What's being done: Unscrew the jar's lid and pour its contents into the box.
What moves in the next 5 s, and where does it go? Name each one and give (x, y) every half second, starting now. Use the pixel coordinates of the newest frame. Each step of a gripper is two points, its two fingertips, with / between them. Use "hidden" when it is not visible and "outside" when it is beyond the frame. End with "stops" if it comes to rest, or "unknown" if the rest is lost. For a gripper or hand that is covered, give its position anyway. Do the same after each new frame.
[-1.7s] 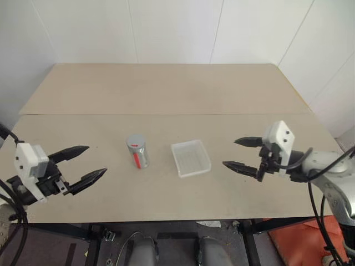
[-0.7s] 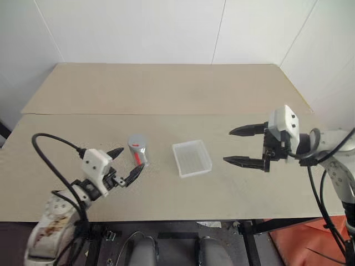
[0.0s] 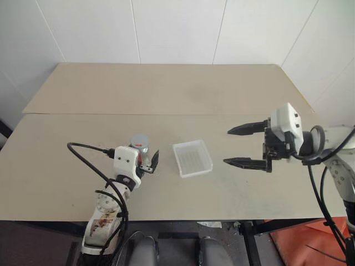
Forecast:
silver jar with red stripe: (141, 152) (143, 152) (147, 148) (156, 139) (163, 134) (163, 134) (167, 149) (160, 145) (161, 140) (155, 138) (149, 137)
gray lid with red mark: (139, 141) (141, 141) (146, 135) (154, 123) (161, 117) (161, 116) (167, 134) (158, 129) (160, 124) (153, 123) (147, 122)
left gripper: (134, 142)/(159, 150) (135, 142)/(154, 147) (142, 138)/(156, 144) (157, 127)/(164, 140) (166, 121)/(171, 138) (167, 121)/(172, 137) (173, 137)/(176, 156) (165, 132)/(169, 149) (165, 128)/(169, 144) (159, 126)/(164, 142) (154, 125)/(159, 141)
right gripper: (227, 132)/(223, 160) (228, 134)/(224, 162) (213, 126)/(208, 153) (181, 108)/(169, 133) (159, 100)/(145, 124) (155, 104)/(146, 122) (152, 125)/(161, 146) (165, 108)/(166, 138) (152, 101)/(140, 130) (162, 101)/(151, 128) (173, 100)/(162, 125)

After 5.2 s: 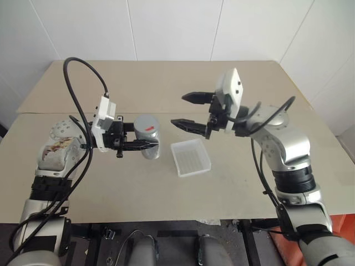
silver jar with red stripe: (148, 139) (156, 137) (158, 135) (153, 138) (154, 139) (157, 137) (156, 137) (153, 138) stops
gray lid with red mark: (146, 124) (154, 121) (156, 119) (150, 122) (152, 123) (155, 121) (154, 121) (150, 122) (150, 123) (151, 123) (159, 117)
left gripper: (154, 127)/(159, 144) (161, 125)/(166, 141) (163, 123)/(168, 139) (158, 126)/(163, 141) (160, 126)/(164, 142) (163, 125)/(167, 141) (160, 125)/(165, 141) (158, 126)/(162, 142) stops
right gripper: (181, 98)/(170, 121) (158, 107)/(148, 135) (147, 102)/(135, 128) (176, 96)/(163, 119) (173, 101)/(162, 128) (152, 102)/(140, 129) (153, 105)/(142, 131) (170, 102)/(158, 127) (176, 108)/(165, 134) (157, 107)/(144, 134) (158, 102)/(145, 126)

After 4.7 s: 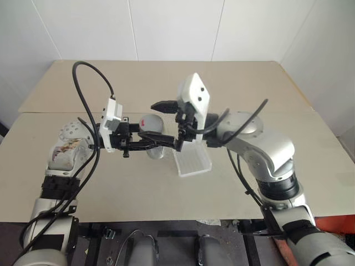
silver jar with red stripe: (154, 139) (153, 140) (153, 142) (155, 139) (159, 132) (193, 109) (185, 109) (171, 100) (160, 100) (183, 114) (201, 125)
gray lid with red mark: (151, 124) (165, 113) (178, 103) (211, 123) (237, 160) (240, 162) stops
left gripper: (159, 127)/(163, 144) (159, 130)/(163, 145) (159, 132)/(163, 147) (160, 128)/(165, 144) (164, 122)/(169, 137) (201, 109)/(205, 111) (188, 107)/(195, 112) (168, 94)/(179, 103) (158, 96)/(167, 104) (186, 114)/(192, 120) (208, 127)/(212, 127)
right gripper: (150, 107)/(138, 134) (163, 99)/(151, 120) (175, 92)/(163, 107) (208, 114)/(196, 126) (234, 151)/(220, 161) (221, 139)/(210, 155) (221, 137)/(209, 154) (222, 135)/(210, 153) (222, 138)/(210, 157) (224, 134)/(212, 153) (227, 129)/(215, 149)

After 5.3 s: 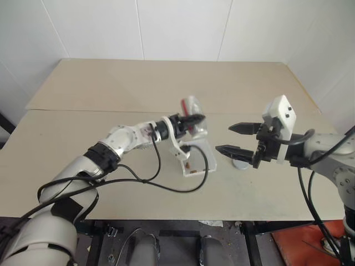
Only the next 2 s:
silver jar with red stripe: (195, 117) (160, 103) (157, 113) (154, 124) (152, 130)
left gripper: (202, 117)/(205, 116) (156, 98)/(168, 104) (132, 112)/(144, 127) (108, 127)/(119, 149) (94, 135)/(104, 163)
right gripper: (228, 128)/(215, 147) (224, 128)/(212, 147) (225, 131)/(213, 150) (225, 133)/(215, 153) (226, 135)/(215, 155)

